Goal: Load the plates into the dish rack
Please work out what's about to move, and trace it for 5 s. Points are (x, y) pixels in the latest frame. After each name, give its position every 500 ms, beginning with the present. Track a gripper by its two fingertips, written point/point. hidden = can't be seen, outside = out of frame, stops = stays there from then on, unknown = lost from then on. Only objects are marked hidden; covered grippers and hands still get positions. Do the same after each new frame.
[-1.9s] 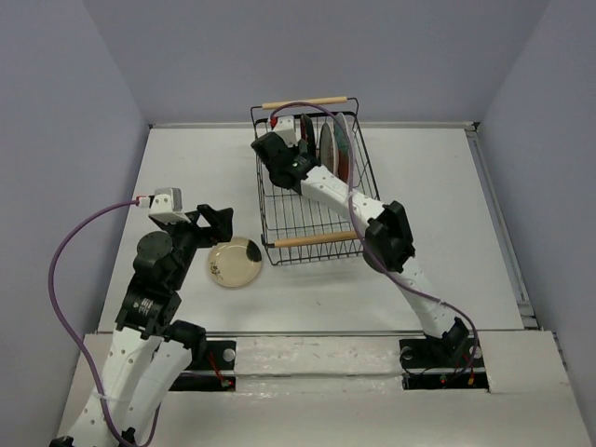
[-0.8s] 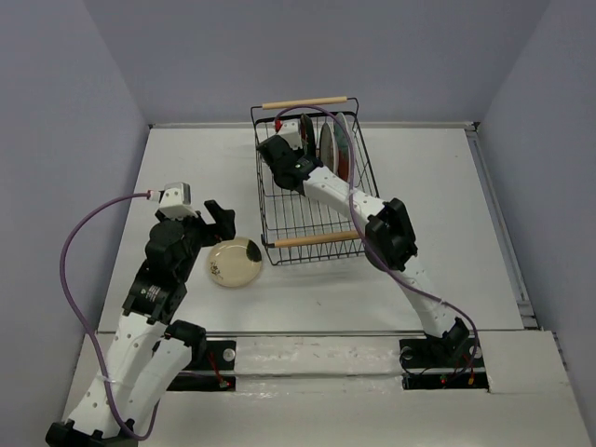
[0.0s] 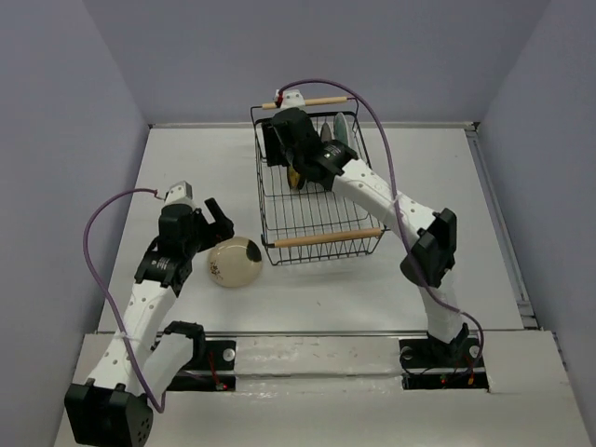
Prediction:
cream plate with dark patch: (235, 262) (235, 262) (235, 262) (237, 246) (231, 224) (233, 196) (238, 178) (272, 137) (282, 147) hidden hidden
robot's left gripper: (203, 233)/(231, 222) (200, 262)/(219, 245) (201, 270)/(214, 257) (215, 256)/(215, 256) (210, 240)/(210, 240) (182, 190)/(182, 190) (213, 190)/(213, 190) (202, 204)/(231, 203) (210, 210)/(241, 212) (216, 214)/(246, 217) (215, 215)/(246, 218)
robot's right gripper: (272, 151)/(293, 146) (287, 169)/(307, 162) (297, 173)/(316, 166) (300, 172)/(320, 165) (287, 178)/(305, 168) (254, 190)/(275, 175) (259, 185)/(261, 184) (288, 146)/(288, 146) (302, 160)/(302, 160) (298, 164)/(298, 164) (296, 172)/(296, 172)

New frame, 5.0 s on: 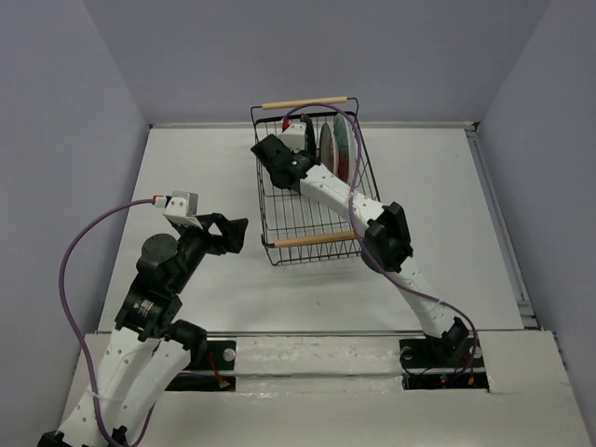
robot's right gripper: (296, 172)/(296, 172) (295, 174)/(295, 174) (291, 178)/(291, 178) (277, 181)/(292, 181) (280, 145)/(310, 146) (340, 172)/(347, 171) (283, 176)/(292, 175) (289, 174)/(296, 174) (294, 171)/(297, 172) (291, 164)/(293, 164) (276, 163)/(283, 163)

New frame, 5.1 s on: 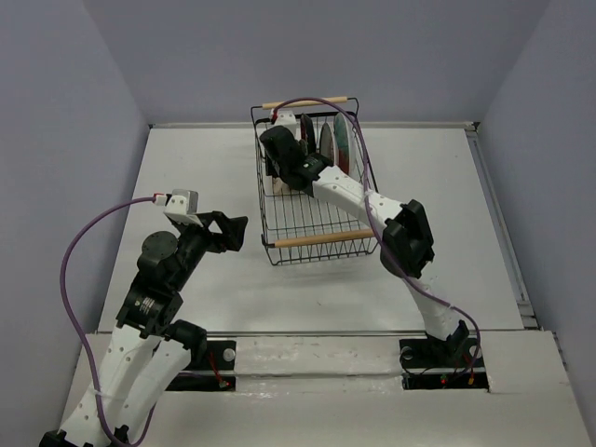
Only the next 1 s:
robot's right gripper: (272, 162)/(280, 161) (267, 168)/(287, 165) (357, 169)/(388, 167)

